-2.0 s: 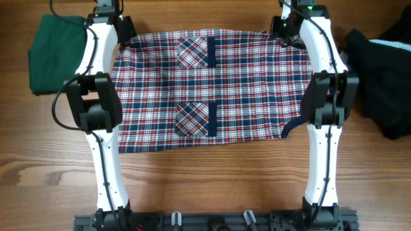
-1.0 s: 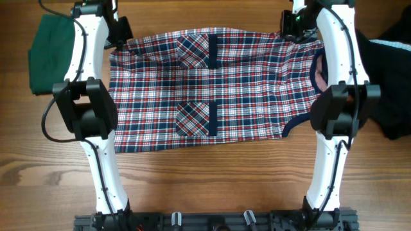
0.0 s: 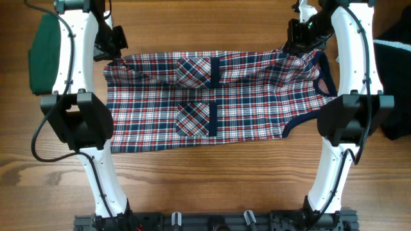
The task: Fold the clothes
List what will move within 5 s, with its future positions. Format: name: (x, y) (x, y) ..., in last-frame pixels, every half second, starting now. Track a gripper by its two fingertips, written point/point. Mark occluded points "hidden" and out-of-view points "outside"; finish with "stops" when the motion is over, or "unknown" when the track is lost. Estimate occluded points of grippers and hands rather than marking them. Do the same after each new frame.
plaid sleeveless garment: (213, 98) (214, 97) (223, 90) (217, 85) (211, 79) (210, 97) (209, 113) (208, 99) (215, 92) (213, 87) (212, 86)
robot's left gripper: (118, 58)/(118, 58) (118, 58)/(119, 58) (119, 51)/(119, 51) (115, 49)/(116, 49) (99, 31)/(100, 30) (73, 40)/(74, 40) (71, 55)/(71, 55) (97, 43)/(98, 43) (112, 36)/(113, 35) (121, 28)/(121, 28) (106, 26)/(132, 16)
robot's right gripper: (285, 51)/(285, 51) (293, 50)/(294, 50) (317, 34)/(317, 34) (312, 41)/(312, 41) (324, 35)/(324, 35) (357, 56)/(357, 56) (345, 72)/(346, 72) (316, 52)/(316, 52) (299, 39)/(300, 39) (290, 29)/(291, 29) (278, 19)/(305, 24)

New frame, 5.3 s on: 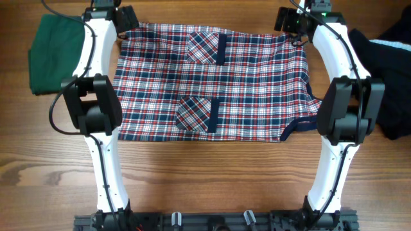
robot's left gripper: (103, 29)/(130, 21) (102, 35)/(132, 27) (118, 39)/(148, 34) (129, 44)/(158, 40) stops
robot's right gripper: (278, 21)/(305, 26) (290, 30)/(321, 36) (305, 36)/(328, 47) (298, 48)/(309, 54) (295, 54)/(297, 55) (280, 60)/(280, 60) (258, 62)/(277, 63) (253, 54)/(274, 55) (277, 40)/(297, 44) (266, 52)/(280, 57) (282, 52)/(295, 58)

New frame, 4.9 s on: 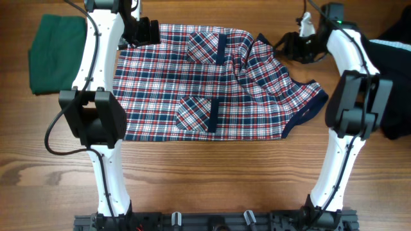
plaid sleeveless garment: (207, 87) (207, 87) (206, 87) (209, 86) (213, 84) (216, 83) stops
robot's left gripper: (129, 45)/(158, 42) (129, 46)/(158, 42) (129, 46)/(158, 42) (129, 45)/(158, 42) (129, 45)/(158, 42) (130, 45)/(159, 42) (130, 49)/(159, 45) (130, 49)/(159, 46) (130, 49)/(159, 45) (130, 49)/(159, 45) (149, 67)/(149, 67)
robot's right gripper: (276, 50)/(288, 56) (281, 60)/(296, 64) (257, 65)/(272, 67) (278, 66)/(278, 66) (313, 56)/(314, 56) (311, 61)/(335, 73) (312, 48)/(343, 64) (326, 67)/(362, 86) (310, 99)/(337, 118) (312, 122)/(312, 122) (310, 110)/(310, 111)

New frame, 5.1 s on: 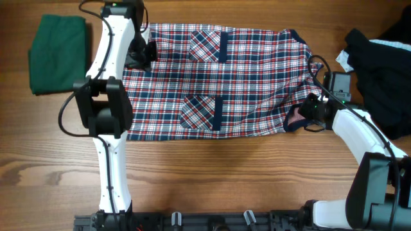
robot's left gripper: (150, 71)/(150, 71) (150, 77)/(151, 77) (152, 80)/(152, 80) stops
robot's right gripper: (310, 110)/(310, 111) (309, 112)/(309, 112) (306, 132)/(307, 132) (304, 128)/(304, 128) (314, 77)/(314, 78) (310, 71)/(310, 71) (310, 66)/(310, 66) (302, 75)/(302, 75) (310, 62)/(311, 63) (319, 56)/(320, 56) (306, 60)/(309, 61)

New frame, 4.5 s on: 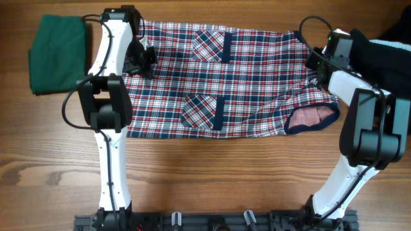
plaid sleeveless garment: (220, 81) (220, 81) (219, 79) (208, 75) (195, 72) stops
robot's left gripper: (153, 79)/(153, 79) (153, 79)/(153, 79) (153, 79)/(153, 79) (151, 72)/(155, 71) (131, 65)/(151, 58) (122, 66)/(143, 60) (104, 49)/(133, 40) (87, 62)/(118, 48) (71, 82)/(99, 66) (99, 113)/(122, 99) (77, 116)/(100, 98)
robot's right gripper: (319, 56)/(320, 56) (306, 60)/(309, 61) (308, 53)/(311, 54) (319, 49)/(328, 53) (311, 25)/(335, 37) (306, 47)/(329, 62) (311, 57)/(336, 72) (319, 87)/(349, 102) (309, 82)/(335, 96) (306, 84)/(333, 94) (304, 87)/(331, 97)

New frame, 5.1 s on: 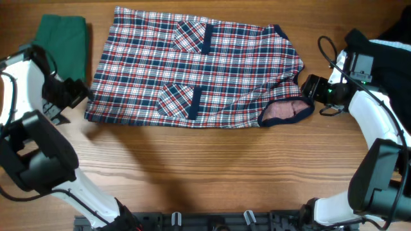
robot's left gripper: (72, 120)/(94, 101) (84, 122)/(104, 107) (88, 115)/(100, 106) (101, 109)/(101, 109) stops
robot's right gripper: (303, 88)/(329, 98) (302, 92)/(328, 101) (304, 95)/(327, 103) (304, 98)/(325, 107) (309, 104)/(329, 115) (285, 105)/(301, 110) (254, 112)/(268, 111) (255, 121)/(266, 121) (253, 119)/(262, 118) (252, 124)/(256, 123) (262, 126)/(262, 126)

